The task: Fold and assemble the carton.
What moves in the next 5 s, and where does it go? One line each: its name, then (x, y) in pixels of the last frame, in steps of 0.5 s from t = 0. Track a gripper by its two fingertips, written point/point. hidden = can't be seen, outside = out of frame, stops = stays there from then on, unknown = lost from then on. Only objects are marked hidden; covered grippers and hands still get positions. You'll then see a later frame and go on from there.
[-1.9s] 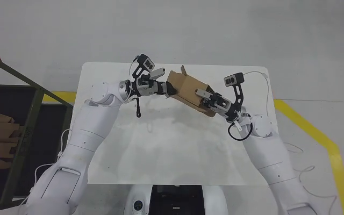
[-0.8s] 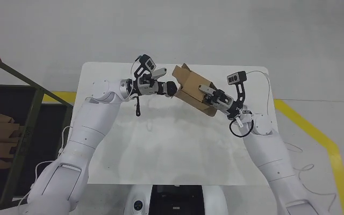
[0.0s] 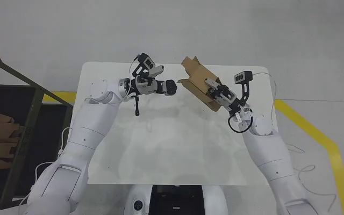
brown cardboard carton: (201, 84) (193, 92) (191, 95) (189, 98) (185, 105) (184, 103) (187, 101) (189, 100) (193, 98) stops
robot's left gripper: (177, 88)/(162, 67) (177, 86)/(163, 66) (178, 88)/(165, 68) (174, 82)/(161, 63) (169, 73)/(155, 54) (171, 78)/(156, 57) (175, 85)/(160, 62) (177, 86)/(165, 65) (170, 85)/(170, 76) (164, 81)/(175, 83) (165, 84)/(175, 83)
robot's right gripper: (205, 79)/(205, 79) (196, 90)/(196, 90) (193, 91)/(193, 91) (195, 92)/(195, 92) (185, 106)/(185, 106) (189, 98)/(189, 98) (190, 96)/(190, 96) (192, 95)/(192, 95) (196, 93)/(196, 93) stops

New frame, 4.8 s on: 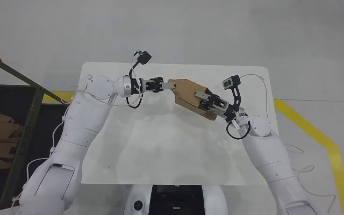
brown cardboard carton: (193, 98) (192, 97) (192, 97) (193, 96) (192, 97) (191, 97) (194, 97) (195, 98) (196, 91) (195, 91) (194, 94)
robot's left gripper: (164, 84)/(175, 86) (166, 87)/(175, 83) (168, 89)/(177, 85) (170, 92)/(179, 88) (172, 92)/(181, 88) (174, 94)/(183, 90) (169, 88)/(176, 82) (160, 72)/(162, 81) (158, 67)/(166, 95) (159, 68)/(167, 96) (164, 78)/(171, 109)
robot's right gripper: (195, 93)/(195, 93) (195, 92)/(195, 92) (196, 90)/(196, 90) (195, 91)/(195, 91) (193, 92)/(192, 92) (192, 92)/(192, 92) (197, 91)/(197, 91) (197, 91)/(196, 91) (196, 83)/(196, 83) (195, 84)/(194, 84) (193, 87)/(193, 87)

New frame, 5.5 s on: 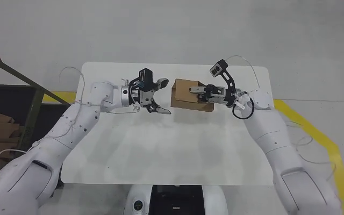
brown cardboard carton: (191, 96) (188, 97) (185, 99) (185, 97) (185, 96) (183, 94) (180, 90) (178, 88) (181, 90) (183, 93) (185, 95)
robot's left gripper: (169, 81)/(170, 115) (172, 83)/(171, 117) (175, 84)/(172, 118) (177, 89)/(175, 114) (177, 89)/(176, 110) (172, 87)/(173, 108) (162, 81)/(165, 101) (167, 83)/(170, 103) (171, 87)/(173, 108) (172, 89)/(173, 109) (173, 90)/(174, 111)
robot's right gripper: (189, 89)/(189, 90) (186, 92)/(186, 92) (183, 94)/(183, 94) (182, 94)/(182, 94) (183, 93)/(182, 93) (196, 81)/(189, 89) (201, 86)/(201, 87) (191, 98)/(191, 98) (187, 94)/(187, 94) (201, 81)/(201, 81) (193, 83)/(193, 83)

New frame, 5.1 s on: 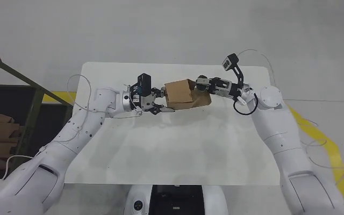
brown cardboard carton: (185, 95) (184, 94) (184, 96) (183, 96) (183, 96) (183, 98) (184, 100) (184, 101) (185, 103) (186, 117) (181, 130)
robot's left gripper: (173, 90)/(175, 111) (172, 88)/(173, 108) (172, 92)/(174, 112) (171, 90)/(173, 110) (171, 90)/(173, 110) (172, 94)/(173, 113) (174, 98)/(174, 116) (174, 99)/(174, 116) (175, 101)/(175, 116) (175, 103)/(175, 114) (169, 92)/(171, 105)
robot's right gripper: (196, 81)/(196, 81) (216, 91)/(216, 91) (204, 90)/(204, 90) (209, 86)/(208, 86) (208, 91)/(207, 97) (200, 97)/(200, 98) (199, 97)/(199, 97) (196, 103)/(196, 103) (196, 100)/(196, 100) (199, 91)/(198, 96) (204, 90)/(202, 94)

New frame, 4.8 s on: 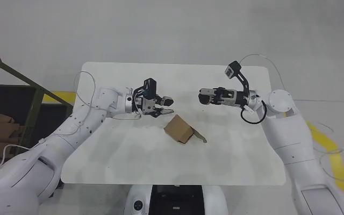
brown cardboard carton: (181, 130) (181, 130) (181, 130) (182, 129) (184, 124) (185, 119) (182, 110) (179, 102) (177, 105) (175, 107) (174, 110)
robot's left gripper: (174, 101)/(174, 113) (162, 80)/(165, 109) (160, 82)/(162, 115) (158, 83)/(161, 115) (158, 83)/(161, 114) (158, 82)/(161, 114) (149, 73)/(155, 104) (155, 76)/(158, 110) (155, 78)/(159, 112) (163, 89)/(162, 125) (164, 87)/(160, 126)
robot's right gripper: (201, 91)/(199, 96) (205, 97)/(204, 97) (201, 121)/(208, 106) (193, 146)/(205, 124) (194, 141)/(202, 128) (200, 123)/(201, 123) (205, 113)/(204, 113) (200, 101)/(200, 102) (199, 102)/(199, 102) (198, 104)/(198, 104) (197, 114)/(196, 114)

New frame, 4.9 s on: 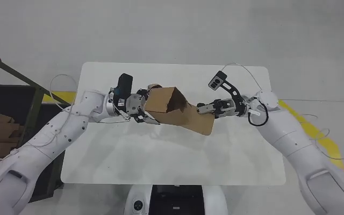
brown cardboard carton: (173, 109) (176, 114) (176, 116) (174, 116) (177, 117) (173, 112) (164, 96) (164, 88) (168, 91) (174, 97) (175, 99)
robot's left gripper: (162, 87)/(159, 125) (166, 88)/(159, 128) (167, 93)/(159, 132) (168, 94)/(159, 132) (170, 103)/(166, 123) (166, 98)/(163, 117) (154, 85)/(154, 102) (153, 78)/(156, 95) (158, 81)/(161, 98) (164, 86)/(165, 103) (166, 89)/(167, 106)
robot's right gripper: (197, 111)/(197, 111) (197, 116)/(197, 116) (197, 118)/(197, 118) (197, 118)/(197, 118) (197, 116)/(197, 116) (213, 99)/(200, 114) (218, 97)/(207, 115) (198, 108)/(198, 108) (187, 104)/(187, 104) (184, 100)/(184, 100) (182, 98)/(182, 98)

